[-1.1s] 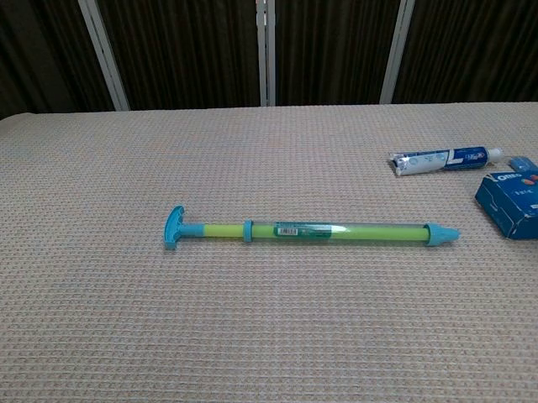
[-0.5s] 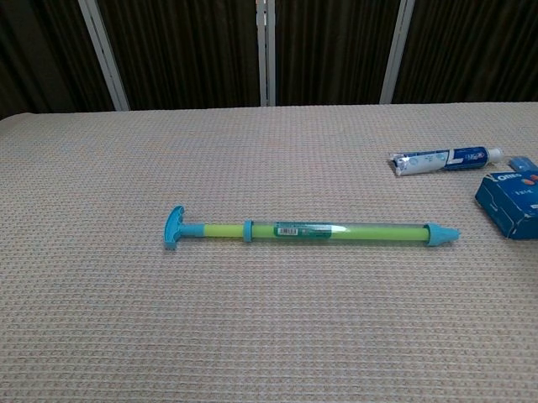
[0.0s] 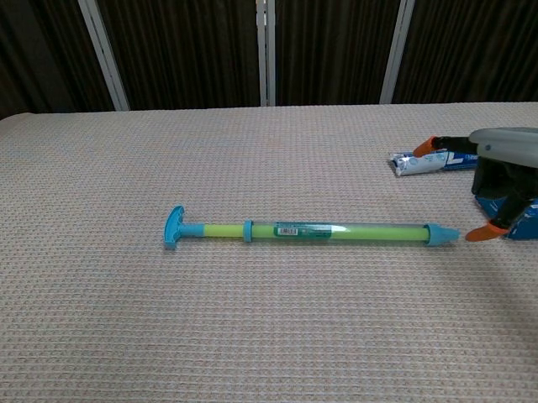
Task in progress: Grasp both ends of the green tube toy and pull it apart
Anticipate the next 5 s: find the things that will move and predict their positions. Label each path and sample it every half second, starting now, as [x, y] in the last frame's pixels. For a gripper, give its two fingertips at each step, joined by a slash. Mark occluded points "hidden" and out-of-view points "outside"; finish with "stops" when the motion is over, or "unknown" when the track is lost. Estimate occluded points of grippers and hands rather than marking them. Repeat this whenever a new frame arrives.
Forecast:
green and blue tube toy: [311, 232] [311, 232] [310, 231] [309, 231] [306, 231] [298, 236] [297, 233] [296, 233] [298, 233] [299, 231] [299, 228]
left gripper: outside outside outside outside [31, 148]/[0, 214] [168, 193]/[144, 226] [184, 212]/[166, 238] [181, 228]/[166, 251] [182, 239]/[172, 256] [187, 236]/[178, 253] [192, 233]/[182, 249]
right gripper: [414, 154]/[467, 238] [383, 204]/[407, 241] [377, 215]/[390, 243] [373, 223]/[381, 244] [370, 226]/[376, 244] [363, 225]/[370, 243] [362, 222]/[368, 241] [362, 222]/[368, 240] [364, 221]/[371, 239] [366, 218]/[372, 236] [366, 214]/[372, 233]

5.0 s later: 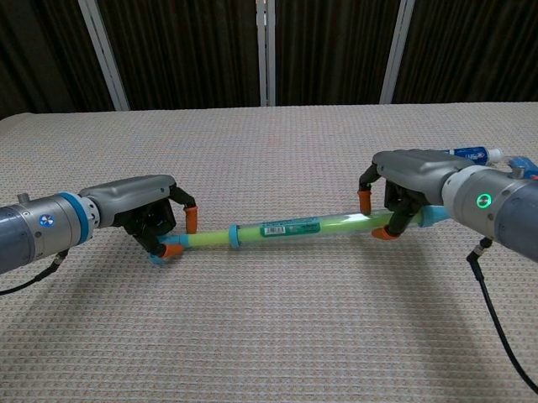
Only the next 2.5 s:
green and blue tube toy: [299, 228] [301, 207] [293, 188] [291, 178] [276, 172] [248, 201]
left gripper: [192, 233]/[182, 249] [170, 214]/[164, 228] [118, 201]/[113, 213] [82, 196]/[80, 208] [55, 191]/[51, 203] [60, 183]/[32, 226]
right gripper: [366, 214]/[372, 233] [377, 195]/[382, 213] [409, 170]/[413, 188] [429, 155]/[433, 173] [431, 150]/[436, 168] [420, 132]/[444, 183]

